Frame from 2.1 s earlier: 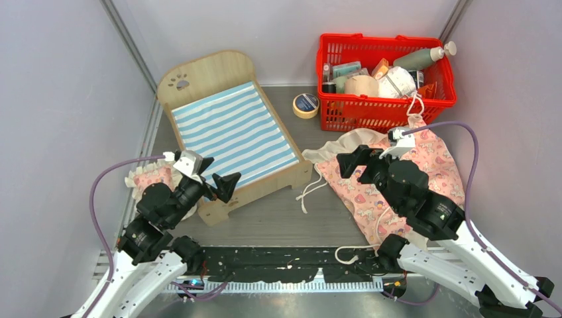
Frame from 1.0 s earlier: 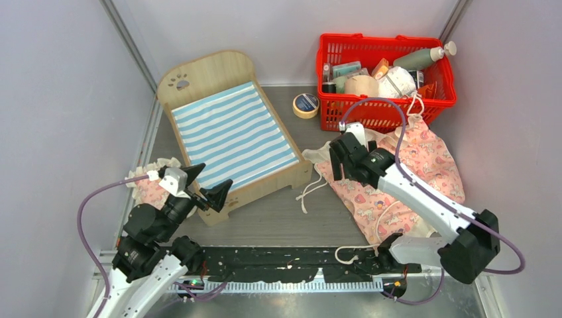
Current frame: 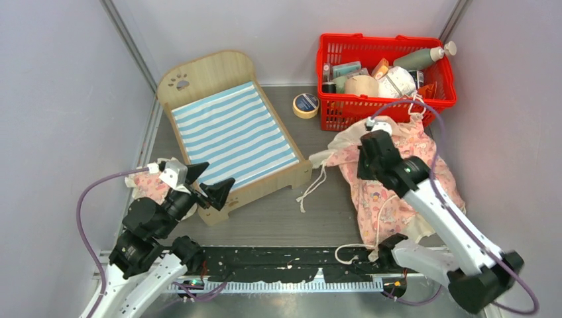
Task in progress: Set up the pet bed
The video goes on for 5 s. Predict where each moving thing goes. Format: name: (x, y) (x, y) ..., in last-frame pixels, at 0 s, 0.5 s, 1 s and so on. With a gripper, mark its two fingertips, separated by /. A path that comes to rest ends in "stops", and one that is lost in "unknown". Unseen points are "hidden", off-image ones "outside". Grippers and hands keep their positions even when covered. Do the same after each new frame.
pink ruffled blanket: (397, 182) (365, 185) (344, 185) (341, 184) (329, 186) (310, 197) (307, 200) (302, 200) (277, 161) (254, 145) (243, 147)
robot's left gripper: (211, 163)/(236, 178) (263, 175)/(279, 193) (293, 185)/(307, 206) (306, 187)/(316, 199) (289, 189)/(289, 189) (268, 192)/(268, 193) (253, 215)/(254, 216) (249, 211)/(249, 211) (214, 136)/(214, 136) (187, 110)/(188, 111) (190, 76)/(190, 77)
robot's right gripper: (360, 170)/(361, 170) (338, 161)/(338, 161) (338, 150)/(338, 150) (336, 149)/(336, 149) (327, 153)/(341, 149) (298, 136)/(315, 117) (274, 155)/(285, 140) (282, 153)/(282, 153) (302, 106)/(302, 106) (307, 103)/(308, 102) (275, 79)/(276, 79)

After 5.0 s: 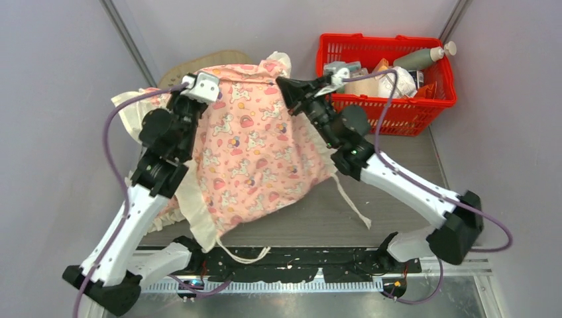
pink ruffled blanket: (243, 148) (242, 142) (240, 136) (238, 138) (236, 139) (234, 139) (232, 140) (231, 147) (231, 148) (231, 148) (236, 145)
robot's left gripper: (190, 76)/(191, 76) (193, 81)/(193, 81) (195, 80)/(195, 80) (179, 77)/(189, 81) (171, 96)/(202, 97) (178, 164)/(205, 159) (176, 171)/(194, 161) (167, 151)/(187, 140) (186, 136)/(209, 132) (158, 173)/(181, 160) (170, 199)/(184, 182)
robot's right gripper: (280, 78)/(280, 77) (261, 76)/(262, 76) (257, 68)/(258, 68) (251, 73)/(263, 75) (276, 101)/(295, 97) (291, 168)/(304, 153) (294, 175)/(304, 163) (286, 201)/(295, 190) (297, 189)/(307, 182) (290, 195)/(307, 185) (281, 200)/(300, 182)

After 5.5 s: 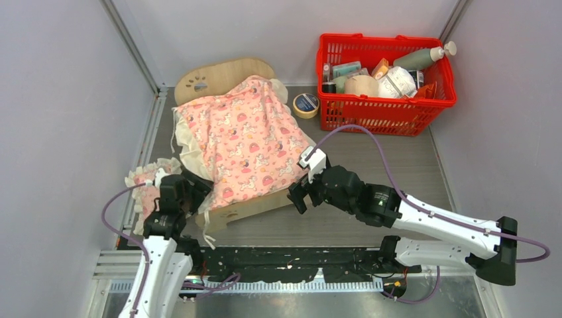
pink ruffled blanket: (241, 142) (261, 142) (270, 142) (270, 142) (270, 142) (270, 141) (270, 132) (270, 129) stops
wooden pet bed with striped mattress: (241, 141) (261, 142) (269, 141) stops
robot's left gripper: (201, 198)/(212, 183) (234, 200)/(249, 190) (247, 198)/(264, 191) (228, 174)/(248, 172) (242, 202)/(257, 202) (249, 196)/(250, 196) (246, 171)/(246, 171) (245, 164)/(245, 164) (243, 138)/(244, 138) (244, 139)/(244, 139) (245, 142)/(245, 142)
robot's right gripper: (289, 195)/(309, 175) (289, 190)/(310, 172) (279, 189)/(299, 177) (269, 213)/(277, 206) (272, 229)/(280, 222) (272, 222)/(272, 222) (269, 197)/(270, 196) (277, 177)/(277, 177) (280, 159)/(281, 159) (286, 136)/(287, 135) (287, 120)/(289, 118)

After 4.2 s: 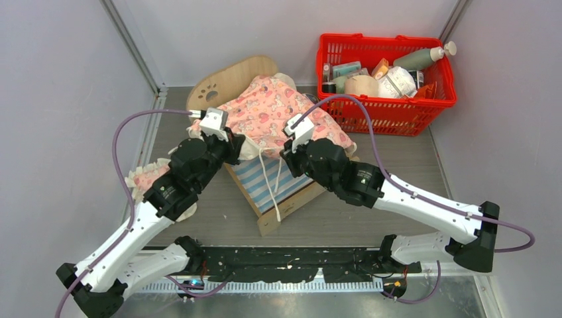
pink ruffled blanket: (270, 121) (270, 123) (270, 125) (270, 127) (270, 127) (271, 126) (271, 124) (271, 126) (270, 130) (270, 133) (270, 137)
robot's left gripper: (243, 135)/(244, 135) (245, 139)/(246, 139) (244, 147)/(245, 147) (247, 152)/(248, 152) (248, 152)/(248, 152) (246, 147)/(246, 147) (244, 140)/(244, 140) (244, 149)/(245, 149) (243, 164)/(243, 164) (239, 174)/(241, 174) (213, 165)/(235, 165)
robot's right gripper: (283, 152)/(283, 151) (285, 124)/(286, 123) (290, 121)/(300, 112) (275, 176)/(289, 164) (259, 187)/(271, 178) (261, 175)/(261, 174) (259, 162)/(259, 162) (268, 175)/(269, 174) (262, 194)/(262, 194) (267, 202)/(268, 201) (266, 199)/(266, 198)

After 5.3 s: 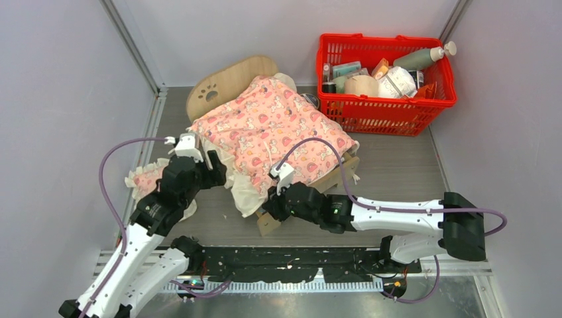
pink ruffled blanket: (270, 139) (270, 141) (270, 141) (270, 143) (272, 142) (274, 140) (275, 138) (277, 136) (278, 136) (278, 135) (281, 130)
wooden pet bed with striped mattress: (269, 141) (269, 141) (269, 141) (270, 144) (273, 142) (276, 139) (278, 137) (280, 135) (281, 136) (281, 134) (282, 128)
robot's left gripper: (203, 169)/(225, 166) (199, 184)/(219, 177) (208, 196)/(224, 188) (212, 189)/(227, 183) (220, 188)/(233, 187) (226, 188)/(237, 189) (246, 187)/(251, 192) (260, 184)/(266, 193) (267, 184)/(270, 193) (243, 178)/(251, 189) (256, 188)/(262, 195)
robot's right gripper: (264, 206)/(266, 203) (264, 216)/(275, 197) (281, 225)/(278, 202) (276, 215)/(274, 208) (290, 213)/(288, 209) (292, 207)/(290, 202) (296, 203)/(294, 198) (299, 201)/(297, 196) (304, 201)/(302, 195) (304, 199)/(302, 192) (301, 191)/(299, 184)

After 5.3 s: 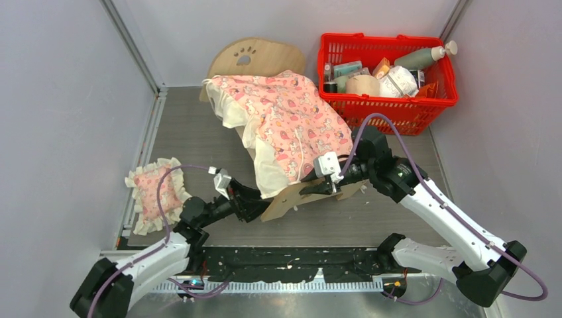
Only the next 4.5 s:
pink ruffled blanket: (282, 127) (283, 129) (284, 131) (285, 132) (286, 133) (285, 141) (283, 149) stops
wooden pet bed with striped mattress: (283, 125) (284, 127) (284, 129) (285, 130) (286, 132) (286, 140) (286, 148) stops
robot's left gripper: (266, 193)/(271, 203) (284, 199)/(285, 212) (296, 201)/(296, 215) (304, 200)/(304, 215) (289, 212)/(290, 212) (261, 192)/(261, 192) (263, 220)/(263, 221) (267, 236)/(267, 236) (271, 242)/(272, 242) (271, 239)/(271, 239)
robot's right gripper: (300, 189)/(298, 182) (303, 191)/(301, 184) (305, 194)/(303, 186) (308, 195)/(307, 188) (310, 197)/(308, 189) (313, 205)/(311, 197) (314, 215)/(311, 207) (310, 186)/(317, 168) (296, 169)/(307, 160) (295, 170)/(306, 162)

